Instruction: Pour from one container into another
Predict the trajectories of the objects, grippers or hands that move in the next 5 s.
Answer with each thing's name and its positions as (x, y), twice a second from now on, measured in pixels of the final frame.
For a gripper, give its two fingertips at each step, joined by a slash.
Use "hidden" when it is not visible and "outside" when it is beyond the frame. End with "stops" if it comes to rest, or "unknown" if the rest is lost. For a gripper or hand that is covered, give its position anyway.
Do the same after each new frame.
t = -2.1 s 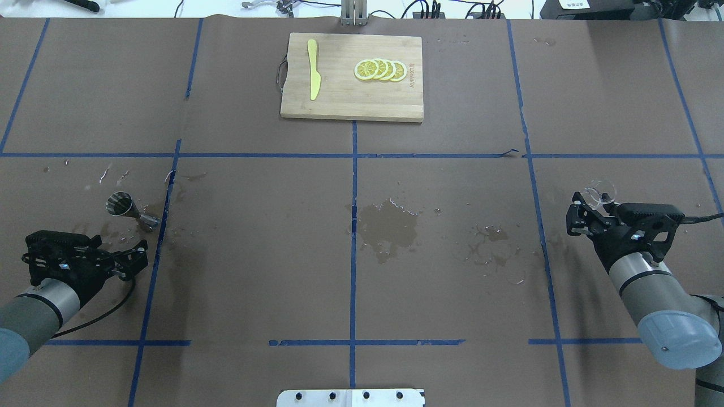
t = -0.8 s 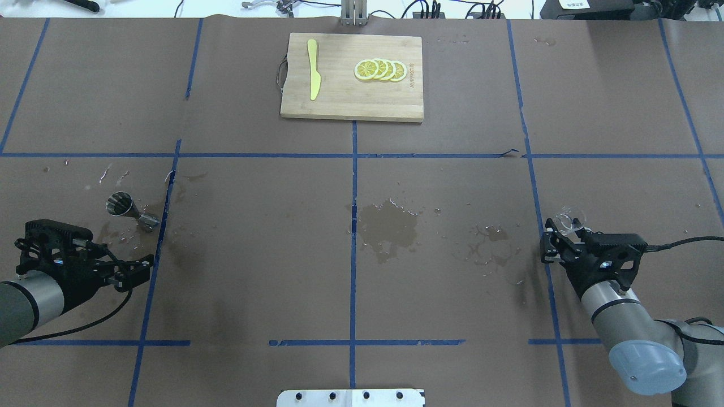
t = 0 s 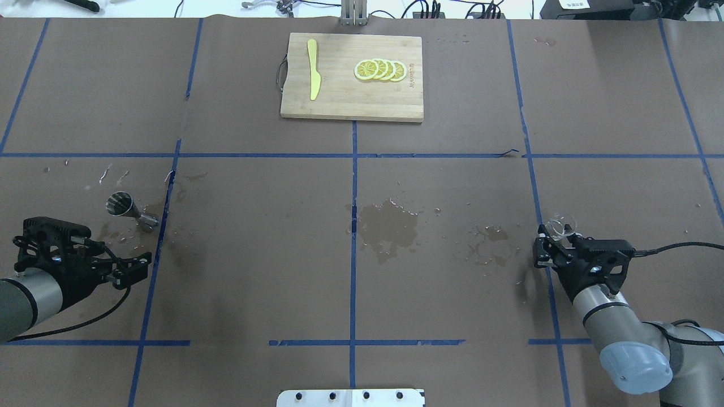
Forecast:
robot's left gripper: (107, 246)/(151, 256) (107, 244)/(150, 255) (107, 244)/(150, 254) (107, 243)/(150, 254) (103, 245)/(146, 257) (105, 259)/(152, 272) (122, 260)/(169, 272) (148, 231)/(200, 242) (134, 186)/(185, 204) (91, 136)/(140, 159) (47, 101)/(94, 119)
robot's right gripper: (541, 226)/(563, 226) (537, 225)/(565, 225) (536, 226)/(577, 226) (541, 228)/(583, 226) (547, 241)/(589, 237) (550, 255)/(593, 249) (558, 278)/(601, 271) (567, 313)/(609, 303) (573, 313)/(620, 307) (592, 280)/(642, 276) (653, 250)/(704, 238)

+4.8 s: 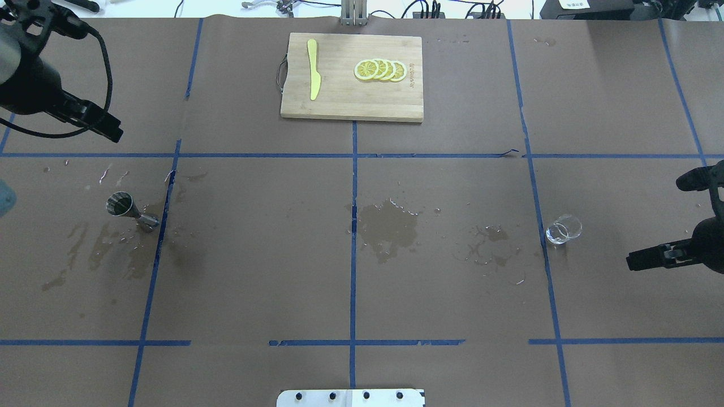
robot's left gripper: (69, 117)/(117, 136) (1, 76)/(45, 96) outside outside outside outside outside stops
robot's right gripper: (627, 264)/(678, 257) (696, 213)/outside outside outside outside outside outside outside outside stops

